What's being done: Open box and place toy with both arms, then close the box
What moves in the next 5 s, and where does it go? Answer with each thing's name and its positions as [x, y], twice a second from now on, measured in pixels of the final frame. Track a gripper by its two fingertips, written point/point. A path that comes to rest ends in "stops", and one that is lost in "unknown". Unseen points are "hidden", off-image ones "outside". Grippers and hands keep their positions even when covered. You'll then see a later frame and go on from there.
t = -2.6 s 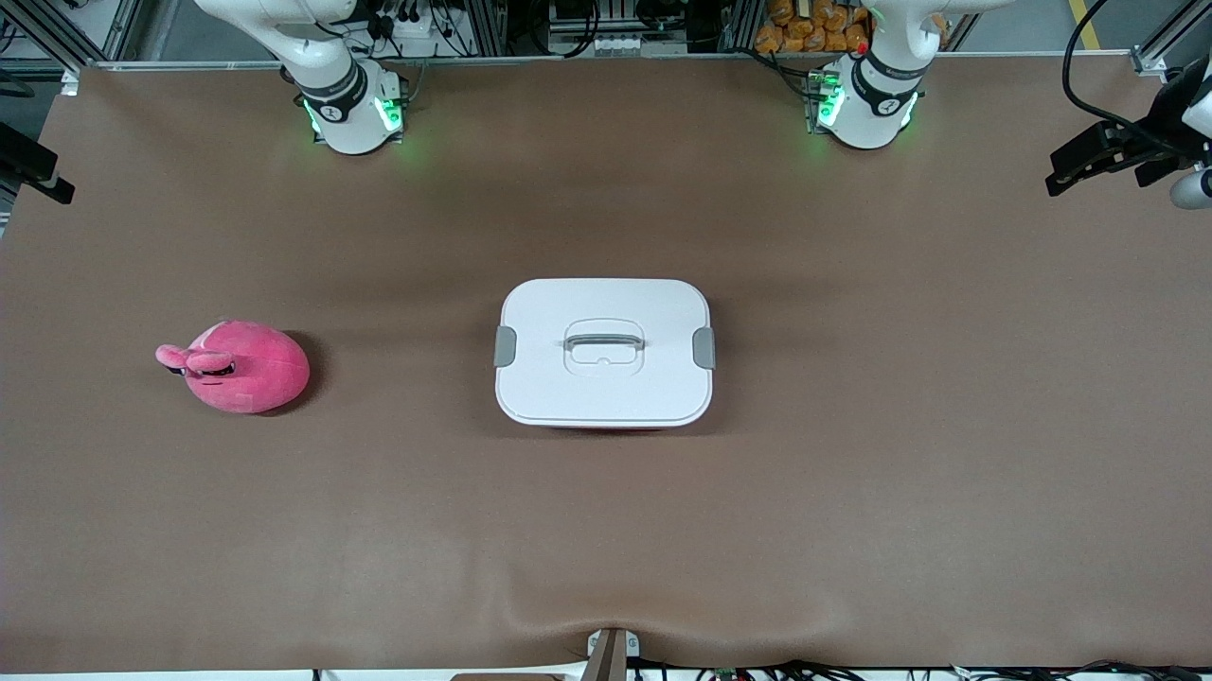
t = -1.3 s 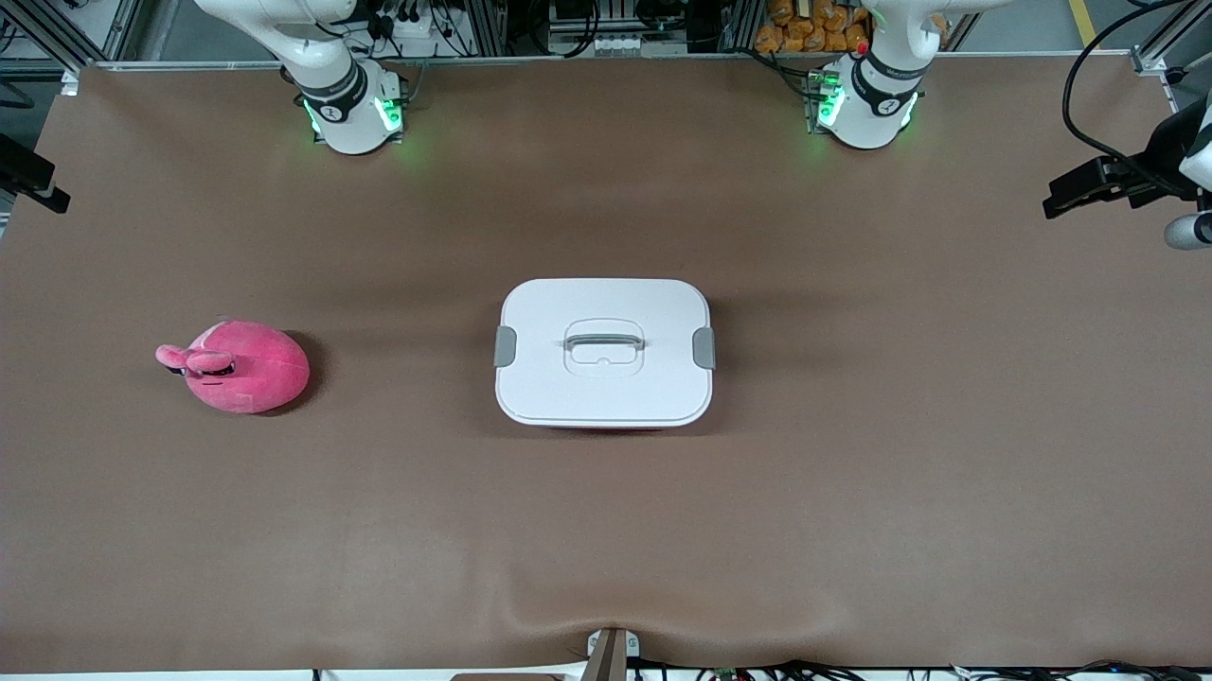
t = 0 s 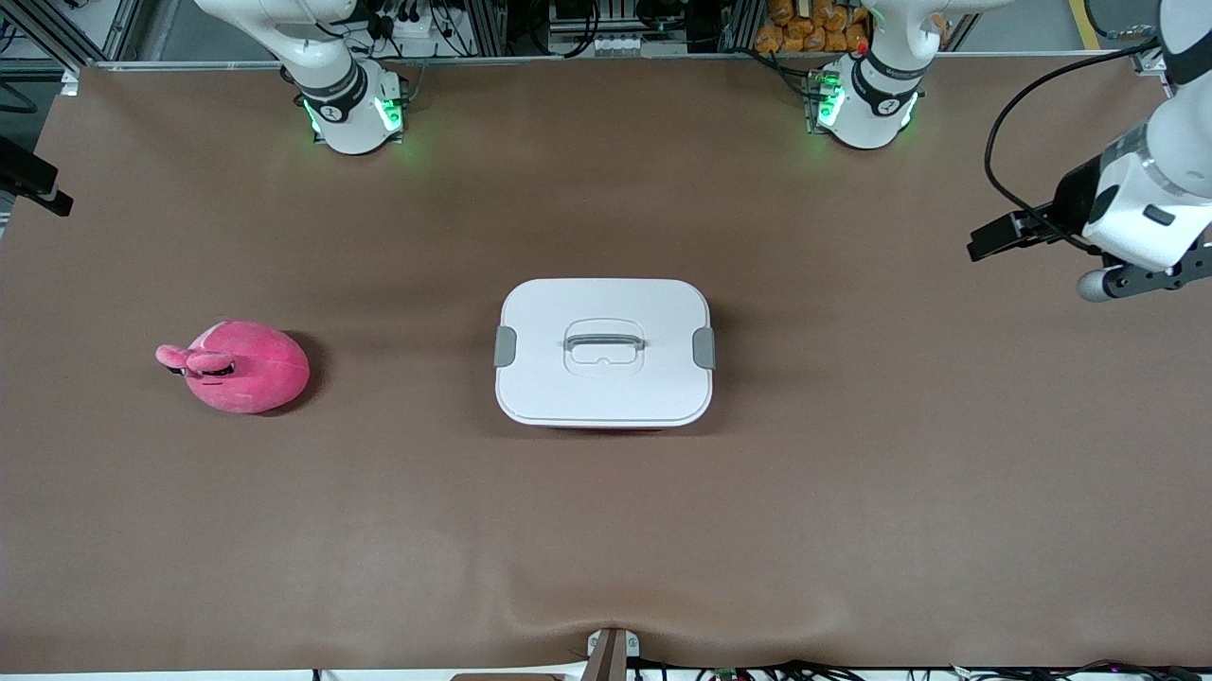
robot's left gripper: [981, 258]/[1052, 240] [940, 273]/[1006, 249] [905, 285]/[964, 250] [900, 288]/[951, 244] [904, 292]/[946, 240] [900, 293]/[935, 236] [893, 293]/[924, 234] [891, 296]/[920, 236] [865, 309]/[893, 249] [808, 334]/[827, 275] [750, 339]/[763, 280]
robot's right gripper: outside/[67, 209] outside/[67, 209] outside/[68, 209] outside/[70, 210] outside/[74, 212] outside/[74, 212] outside/[79, 217] [4, 226]/[87, 227] stops

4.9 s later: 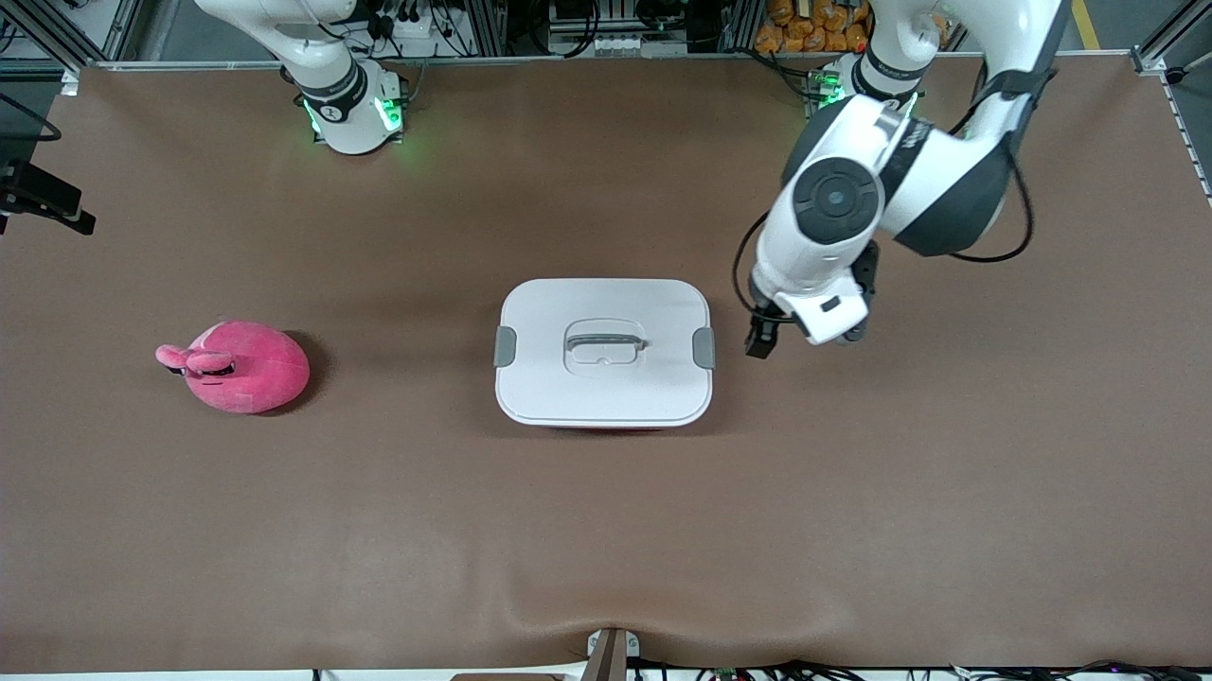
robot's left gripper: [759, 337]/[772, 278] [711, 348]/[718, 290] [671, 349]/[673, 293] [649, 350]/[647, 295] [626, 346]/[623, 296] [616, 347]/[613, 304] [609, 338]/[607, 304] [609, 332]/[607, 314] stops
robot's right gripper: [7, 226]/[90, 227] [7, 226]/[90, 227] [7, 226]/[90, 227] [7, 226]/[90, 227] [7, 226]/[90, 227] [7, 226]/[90, 227] [10, 228]/[93, 228] [28, 240]/[108, 240] [51, 249]/[127, 248] [87, 270]/[159, 264] [116, 290]/[183, 272]

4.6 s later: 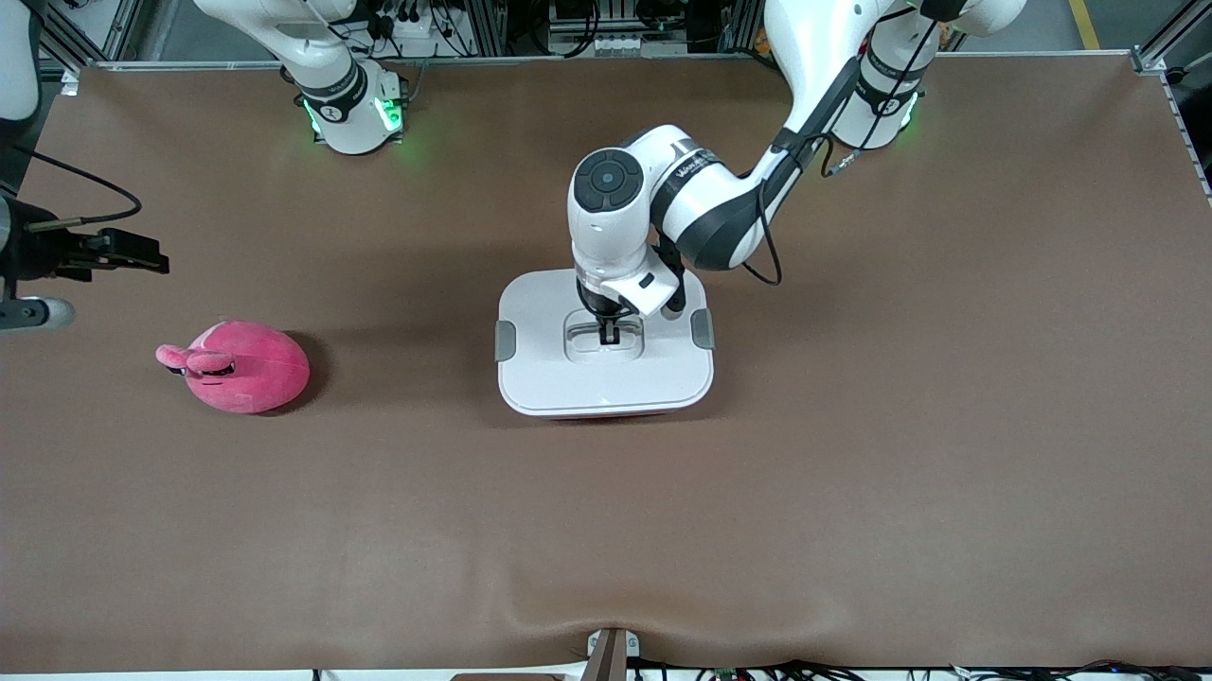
white box lid: [604, 340] [604, 342] [602, 346] [614, 340] [657, 335] [734, 332] [831, 313] [922, 294] [971, 278] [1003, 272] [1034, 266]
robot's left gripper: [608, 326]/[607, 322] [608, 327]/[607, 323] [606, 329]/[605, 325] [618, 321]/[617, 317] [662, 318]/[662, 313] [734, 319]/[734, 314] [834, 300]/[835, 295] [935, 281]/[936, 277] [991, 266]/[992, 261] [1026, 264]/[1027, 260] [1053, 259]/[1055, 255]
robot's right gripper: [92, 272]/[163, 265] [119, 292]/[186, 273] [125, 311]/[185, 279] [127, 342]/[174, 293] [147, 367]/[179, 312] [164, 387]/[189, 331] [184, 395]/[202, 339] [198, 401]/[211, 345] [206, 390]/[215, 345] [217, 381]/[222, 351] [220, 371]/[221, 362]

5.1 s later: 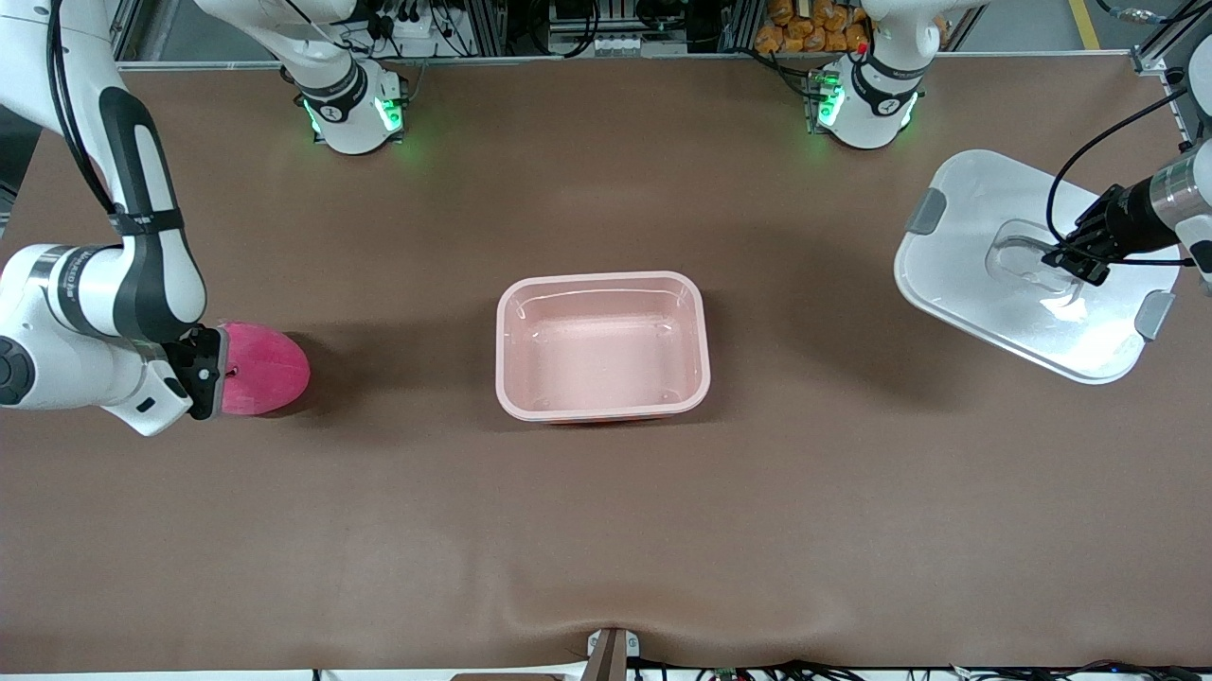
white box lid: [1038, 265] [1041, 264] [1043, 263] [1043, 262] [1044, 261] [1045, 261] [1046, 261] [1045, 262] [1033, 265] [1012, 268] [1002, 270]
pink plush toy: [244, 367] [257, 362] [269, 357] [318, 345] [366, 336] [420, 322] [478, 307] [531, 308] [562, 324] [564, 337] [560, 346]
robot's left gripper: [1055, 259]/[1057, 254] [1062, 257]/[1064, 253] [1062, 257]/[1064, 253] [1061, 256]/[1063, 252] [1064, 254]/[1066, 249] [1064, 254]/[1065, 249] [1064, 254]/[1066, 250] [1065, 255]/[1067, 250] [1052, 257]/[1054, 252] [1030, 261]/[1031, 256] [1015, 262]/[1017, 257]
robot's right gripper: [221, 371]/[222, 362] [217, 365]/[218, 357] [240, 349]/[243, 341] [293, 341]/[298, 334] [349, 324]/[355, 319] [396, 310]/[404, 307] [448, 289]/[457, 288] [522, 290]/[531, 290] [546, 309]/[554, 310] [549, 321]/[557, 323] [542, 334]/[550, 335]

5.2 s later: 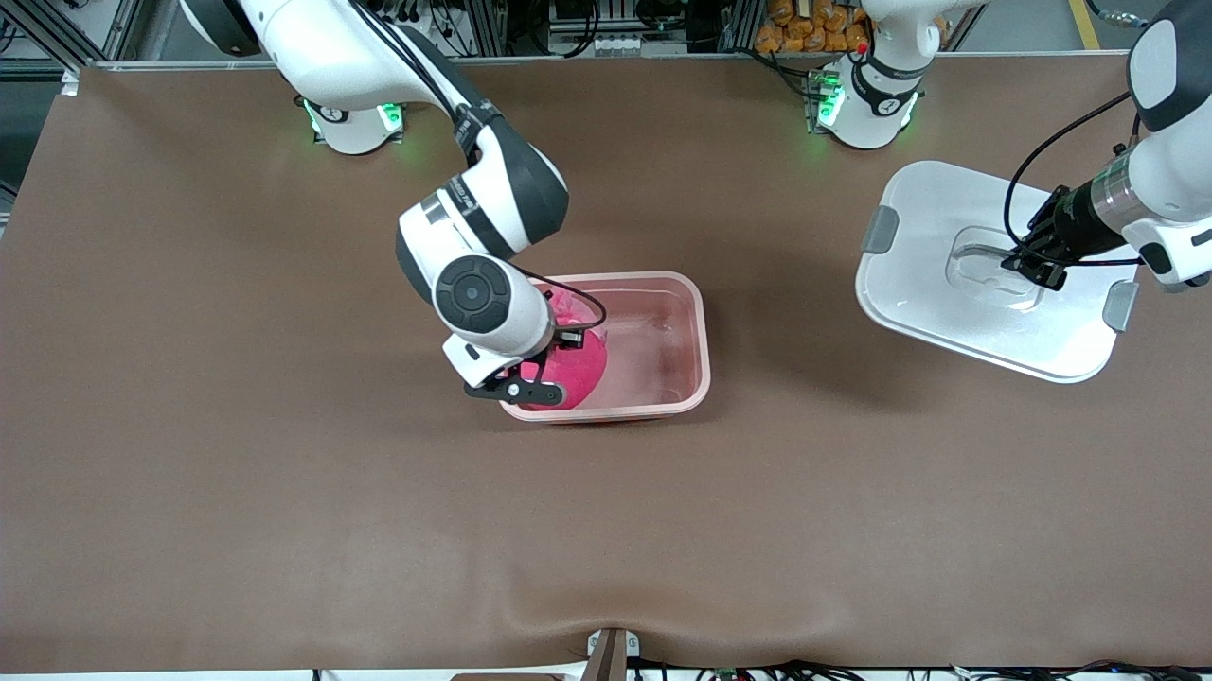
white box lid: [998, 270] [988, 272] [975, 272] [951, 272] [925, 271] [905, 269] [884, 269] [866, 277] [849, 284] [812, 285] [757, 293]
pink plush toy: [559, 350] [566, 352] [574, 354] [587, 356] [599, 356] [604, 356] [591, 356] [597, 354] stops
robot's left gripper: [1014, 262]/[1015, 257] [1006, 262]/[1007, 257] [993, 262]/[994, 258] [963, 262]/[964, 257] [938, 261]/[939, 257] [917, 258]/[918, 253] [896, 259]/[897, 254] [863, 272]/[864, 267] [865, 273]/[866, 268] [827, 274]/[827, 269] [759, 282]/[759, 277]
robot's right gripper: [544, 342]/[552, 343] [554, 351]/[562, 352] [574, 361]/[582, 362] [603, 365]/[610, 366] [634, 366]/[641, 368] [634, 368]/[644, 371] [617, 359]/[663, 370] [621, 353]/[673, 364] [608, 354]/[663, 368] [567, 365]/[624, 383] [516, 370]/[572, 395]

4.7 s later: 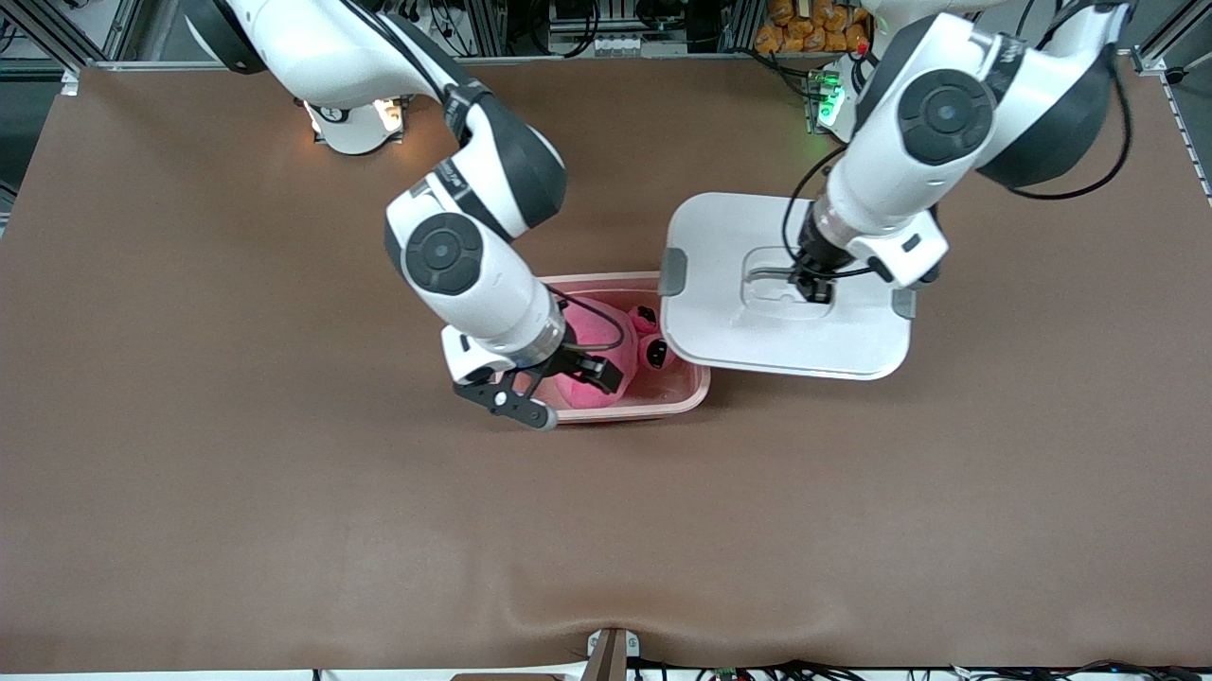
white box lid: [788, 286] [735, 299] [690, 317] [652, 327] [625, 336] [613, 338] [608, 344] stops
robot's left gripper: [797, 275]/[797, 270] [743, 289]/[743, 284] [698, 307]/[698, 302] [657, 315]/[656, 310] [633, 321]/[632, 317] [616, 322]/[616, 318] [614, 326]/[614, 322] [609, 332]/[608, 328] [607, 332]/[607, 328] stops
robot's right gripper: [549, 367]/[605, 388] [487, 369]/[542, 397] [426, 376]/[476, 409] [376, 365]/[425, 401] [311, 346]/[366, 373] [254, 325]/[317, 339] [193, 294]/[264, 295] [84, 268]/[164, 258] [37, 253]/[124, 244] [27, 222]/[112, 217] [12, 203]/[97, 202]

